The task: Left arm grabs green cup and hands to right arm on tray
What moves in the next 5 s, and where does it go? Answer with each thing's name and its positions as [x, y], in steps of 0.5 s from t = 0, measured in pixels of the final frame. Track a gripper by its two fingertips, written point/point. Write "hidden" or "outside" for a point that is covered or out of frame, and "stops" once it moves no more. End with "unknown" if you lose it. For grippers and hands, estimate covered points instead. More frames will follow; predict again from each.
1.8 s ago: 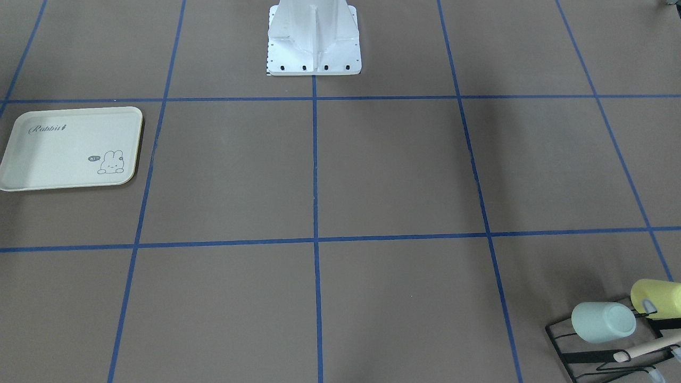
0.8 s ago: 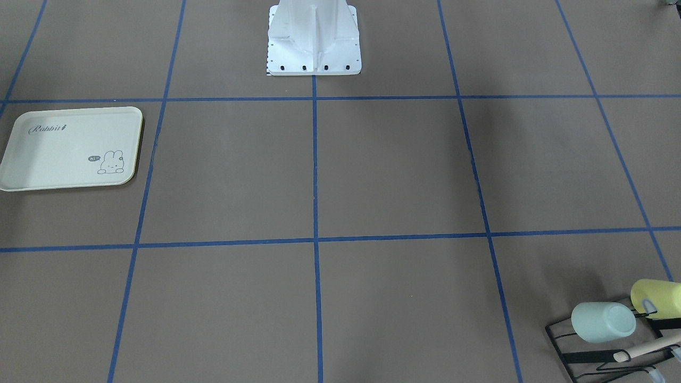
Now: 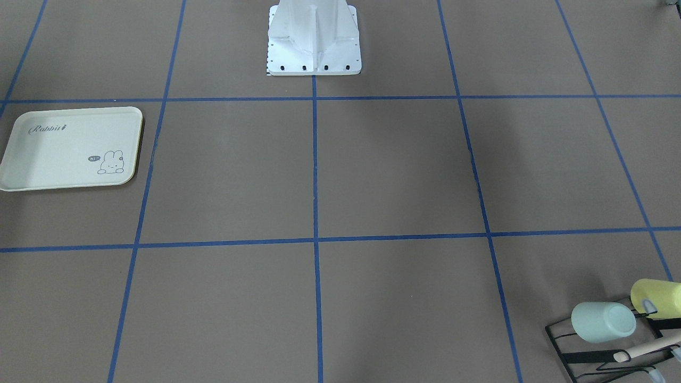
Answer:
robot's left gripper: outside outside/[639, 170] [659, 199]/[617, 208] [632, 231]/[592, 246] [618, 265]/[580, 283] [624, 282]/[586, 302] [624, 291]/[586, 312] [623, 295]/[585, 316] [625, 301]/[587, 323] [627, 303]/[589, 326] [628, 306]/[591, 328]

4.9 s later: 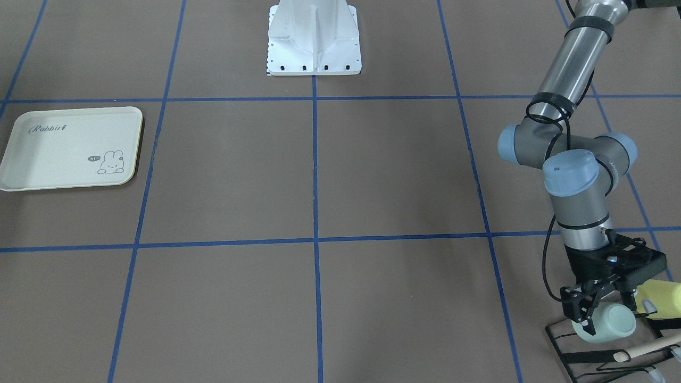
pale green cup: [603, 321] [607, 323] [611, 324] [621, 316] [634, 305] [640, 295] [624, 289] [582, 271] [471, 217] [384, 170] [354, 136]
robot's left gripper: [628, 306]/[590, 328] [629, 311]/[597, 330] [632, 316]/[605, 332] [644, 317]/[616, 333] [654, 298]/[626, 313] [679, 285]/[650, 300] outside/[656, 297] [611, 267]/[594, 280] [484, 221]/[475, 227] [393, 164]/[390, 168] [353, 113]/[353, 117]
robot's right gripper: outside outside outside outside outside outside outside outside [72, 197]/[47, 207] [159, 134]/[143, 160] [208, 89]/[197, 129]

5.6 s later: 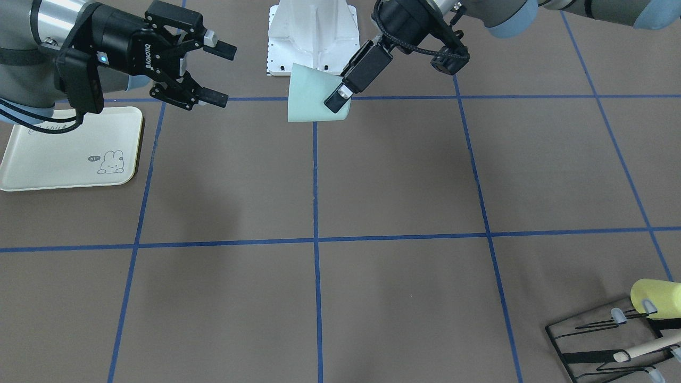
pale green cup: [317, 95] [305, 100] [293, 104] [293, 103] [292, 102] [291, 103] [287, 100] [283, 96] stops
robot's left gripper: [332, 100]/[332, 106] [322, 108]/[321, 116] [308, 107]/[306, 116] [308, 107]/[306, 116] [308, 106]/[306, 115] [306, 107]/[304, 116] [301, 103]/[298, 112] [298, 100]/[294, 109] stops
robot's right gripper: [238, 57]/[230, 102] [261, 45]/[254, 88] [269, 44]/[262, 85] [267, 48]/[261, 87] [264, 52]/[258, 92] [263, 53]/[258, 94] [263, 55]/[258, 96] [265, 59]/[260, 97] [268, 62]/[263, 95] [269, 65]/[265, 95] [271, 68]/[267, 93]

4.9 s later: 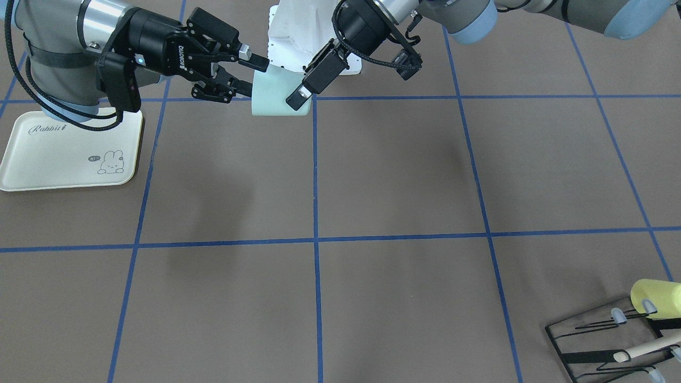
pale green cup: [280, 91] [280, 92] [281, 92] [281, 93] [281, 95] [281, 95] [281, 95] [281, 95] [271, 108] [249, 137] [182, 181]
robot's left gripper: [296, 95]/[293, 104] [296, 95]/[292, 104] [296, 96]/[293, 106] [296, 97]/[293, 107] [296, 98]/[293, 108] [296, 98]/[293, 108] [296, 98]/[293, 108] [300, 93]/[296, 105] [302, 94]/[298, 107] [305, 98]/[302, 111] [317, 106]/[305, 111]
robot's right gripper: [271, 67]/[267, 94] [273, 71]/[270, 89] [273, 73]/[271, 88] [272, 76]/[270, 89] [273, 74]/[271, 88] [274, 78]/[273, 85] [274, 78]/[273, 83] [273, 80]/[273, 82] [271, 82]/[271, 84] [246, 118]/[246, 119] [192, 174]/[191, 175]

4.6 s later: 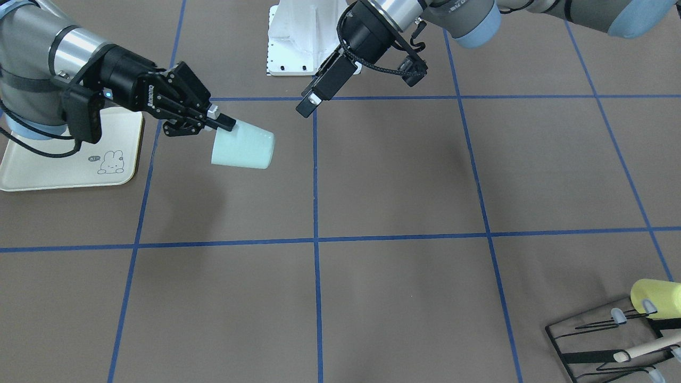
pale green cup: [243, 145] [160, 195] [79, 242] [56, 216] [33, 191] [18, 169] [30, 159] [43, 150] [53, 141] stops
robot's left gripper: [307, 99]/[302, 111] [325, 111]/[310, 113] [374, 144]/[347, 137] [418, 163]/[385, 157] [466, 174]/[429, 171] [517, 178]/[479, 177] [528, 177]/[488, 177] [528, 177]/[489, 177] [529, 178]/[489, 178] [529, 178]/[490, 178] [553, 181]/[510, 180]
robot's right gripper: [233, 132]/[233, 133] [174, 186]/[173, 188] [94, 223]/[92, 224] [46, 222]/[44, 223] [28, 178]/[26, 179] [36, 150]/[34, 151] [50, 138]/[48, 139] [62, 135]/[61, 135] [70, 133]/[65, 135] [81, 119]/[52, 134] [69, 107]/[29, 126]

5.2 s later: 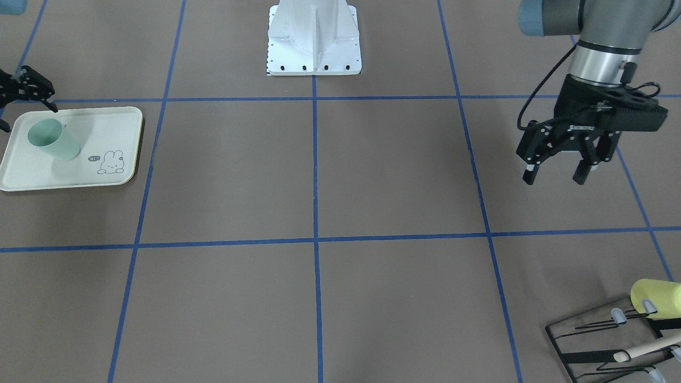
robot's left gripper: [580, 181]/[534, 181] [669, 173]/[617, 169] outside outside outside outside stops
robot's right gripper: [52, 113]/[9, 132] outside outside outside outside outside outside outside stops

